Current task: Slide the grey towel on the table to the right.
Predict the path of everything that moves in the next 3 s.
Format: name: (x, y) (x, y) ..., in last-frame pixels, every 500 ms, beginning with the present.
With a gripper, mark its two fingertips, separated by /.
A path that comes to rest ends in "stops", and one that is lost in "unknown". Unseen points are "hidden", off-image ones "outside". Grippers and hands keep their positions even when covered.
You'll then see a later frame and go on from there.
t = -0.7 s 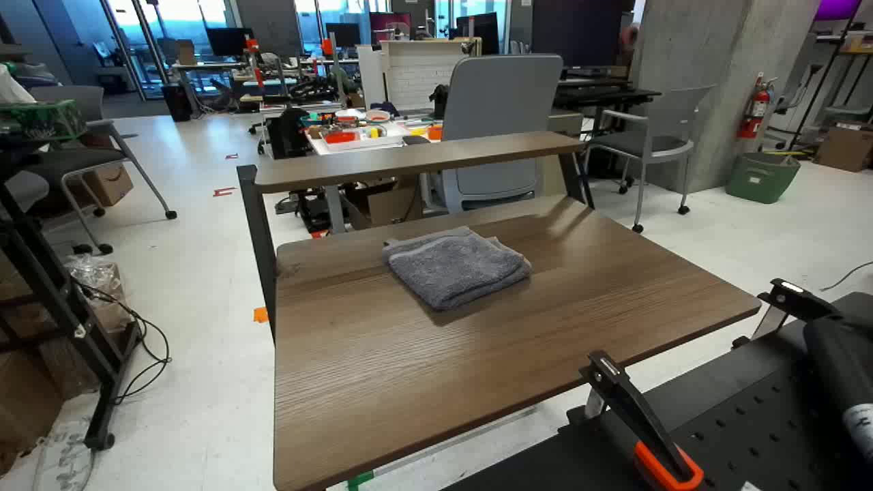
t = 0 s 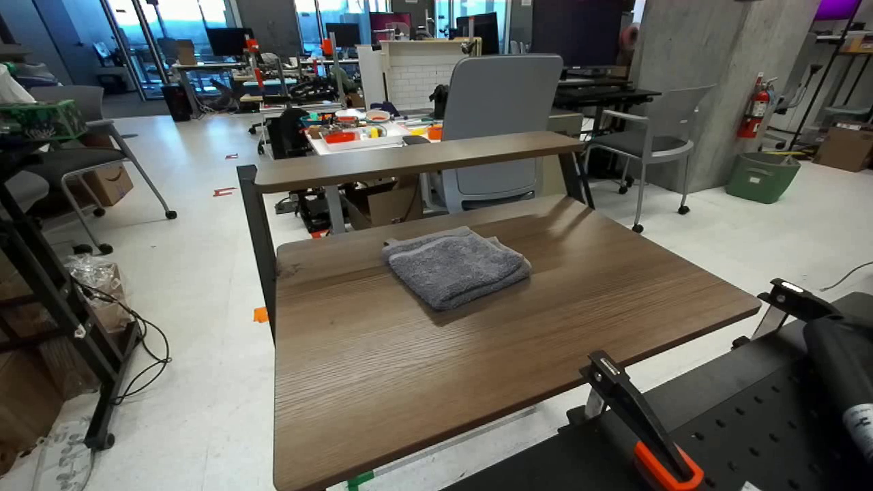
folded grey towel: (456, 267) (456, 267) (456, 267) (456, 267) (456, 267) (472, 260) (531, 245)
gripper: outside (646, 135)/(559, 134) (546, 210)/(477, 213) (484, 234)/(424, 236) (469, 256)/(414, 259) (484, 257)/(432, 260) (541, 246)/(493, 241)

